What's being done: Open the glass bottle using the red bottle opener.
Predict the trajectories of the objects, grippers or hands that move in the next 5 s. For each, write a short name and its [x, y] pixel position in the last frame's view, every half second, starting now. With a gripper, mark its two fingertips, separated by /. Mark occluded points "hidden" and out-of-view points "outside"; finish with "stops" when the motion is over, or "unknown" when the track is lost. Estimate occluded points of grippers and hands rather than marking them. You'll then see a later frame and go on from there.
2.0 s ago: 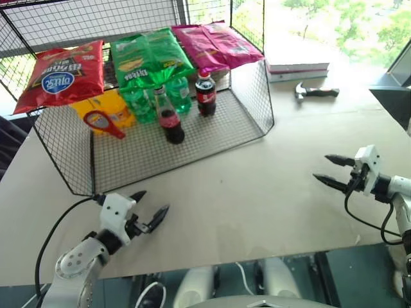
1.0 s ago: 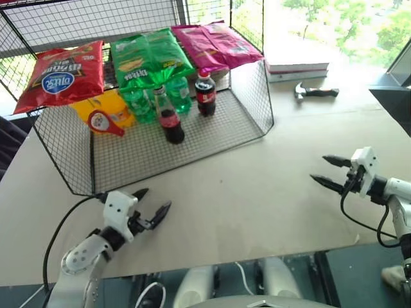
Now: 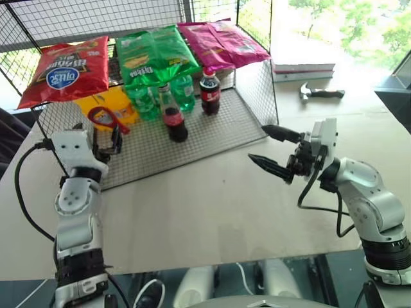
red bottle opener: [107, 119] [107, 119] [103, 121] [115, 120] [145, 126] [186, 136] [214, 146] [231, 156] [233, 157] [238, 159] [286, 142]
left gripper: [82, 124]/[118, 125] [91, 116]/[118, 116] [101, 117]/[107, 118] [115, 116]/[120, 117] [146, 122]/[150, 123] [187, 132]/[191, 134] [216, 142]/[220, 144] [234, 152]/[237, 154] [237, 153]/[240, 156] [241, 155]/[244, 157] [209, 151]/[220, 158]
right gripper: [261, 127]/[248, 155] [262, 130]/[249, 157] [263, 131]/[249, 158] [262, 132]/[248, 159] [259, 141]/[245, 166] [256, 154]/[242, 176] [251, 162]/[238, 181] [245, 165]/[232, 183] [239, 170]/[230, 182] [238, 178]/[234, 183] [280, 157]/[276, 160]

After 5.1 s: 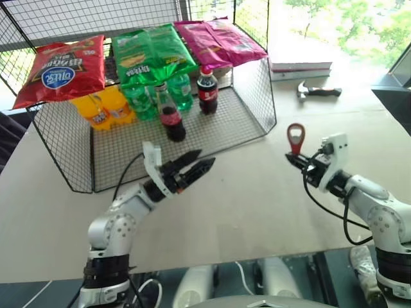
red bottle opener: [296, 138] [298, 130] [299, 129] [297, 129] [296, 129] [297, 131] [299, 132] [301, 132] [304, 123] [303, 119] [301, 119]
glass cola bottle: [170, 118] [172, 116] [175, 111] [174, 109] [171, 112] [171, 112] [171, 112] [172, 112] [207, 134] [218, 145] [219, 146]
red bottle cap: [159, 87] [159, 87] hidden hidden hidden hidden hidden hidden [199, 105] [217, 117] [220, 119]
left gripper: [202, 150]/[215, 158] [176, 126]/[199, 136] [170, 119]/[198, 128] [166, 116]/[195, 123] [162, 116]/[191, 123] [161, 108]/[187, 115] [161, 103]/[183, 107] [164, 99]/[187, 103] [209, 124]/[228, 133] [216, 129]/[241, 146] [216, 122]/[245, 146]
right gripper: [289, 153]/[285, 155] [296, 142]/[291, 144] [298, 140]/[292, 141] [297, 139]/[291, 140] [296, 139]/[290, 141] [298, 141]/[292, 143] [299, 142]/[293, 144] [301, 142]/[295, 144] [304, 133]/[297, 135] [304, 130]/[297, 132] [302, 130]/[295, 132]

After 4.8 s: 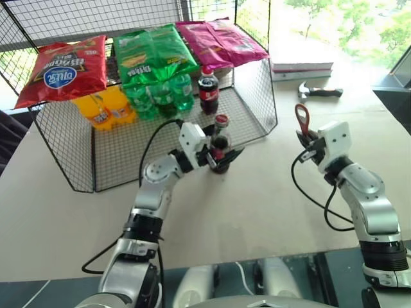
red bottle opener: [302, 118] [300, 120] [297, 122] [256, 114] [234, 122] [228, 126] [226, 127] [223, 126] stops
red bottle cap: [221, 119] [220, 120] [219, 120] [218, 123] [219, 125] [219, 126] [218, 126] [215, 126] stops
left gripper: [216, 124]/[245, 148] [215, 120]/[245, 143] [222, 118]/[241, 134] [227, 118]/[238, 130] [227, 119]/[238, 130] [223, 121]/[237, 132] [222, 122]/[235, 132] [216, 128]/[238, 145] [214, 126]/[240, 145] [214, 124]/[239, 143] [216, 127]/[237, 142]
right gripper: [303, 129]/[296, 131] [300, 131]/[293, 133] [297, 132]/[291, 133] [261, 118]/[256, 122] [242, 118]/[239, 123] [237, 117]/[236, 124] [235, 116]/[234, 122] [231, 114]/[230, 121] stops

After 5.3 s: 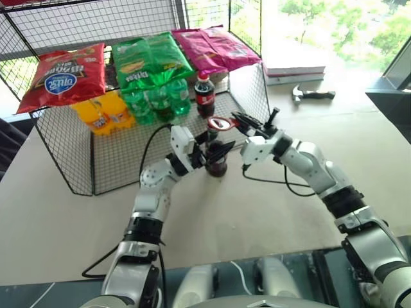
red bottle opener: [223, 123] [221, 125] [221, 124] [221, 122] [222, 120] [234, 111] [239, 102] [231, 110] [224, 118] [222, 120] [222, 123]
right gripper: [232, 112]/[231, 119] [230, 119]/[228, 126] [230, 118]/[228, 124] [230, 111]/[229, 117] [230, 107]/[231, 113] [242, 95]/[242, 101] [248, 84]/[248, 90] [241, 97]/[240, 104] [234, 110]/[233, 116] [232, 113]/[231, 120] [232, 117]/[231, 124]

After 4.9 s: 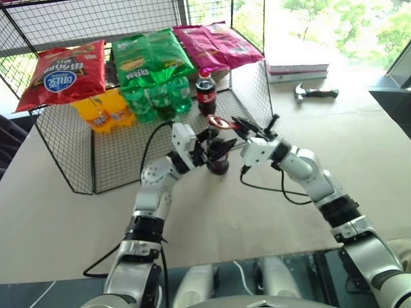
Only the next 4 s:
red bottle opener: [222, 123] [220, 120] [221, 114] [228, 108] [234, 102] [240, 107] [248, 126] [256, 146] [259, 154]
red bottle cap: [215, 121] [215, 120] [215, 119] hidden hidden hidden hidden [201, 142] [201, 142]
left gripper: [217, 126]/[237, 139] [218, 126]/[238, 139] [218, 126]/[239, 140] [217, 125]/[239, 142] [216, 125]/[239, 144] [209, 134]/[234, 154] [198, 154]/[220, 173] [186, 174]/[207, 191] [178, 185]/[198, 201]
right gripper: [232, 117]/[231, 123] [229, 107]/[229, 114] [230, 98]/[231, 104] [237, 93]/[237, 100] [244, 89]/[243, 96] [251, 97]/[248, 106] [261, 123]/[252, 133] [271, 148]/[257, 161] [282, 155]/[265, 169]

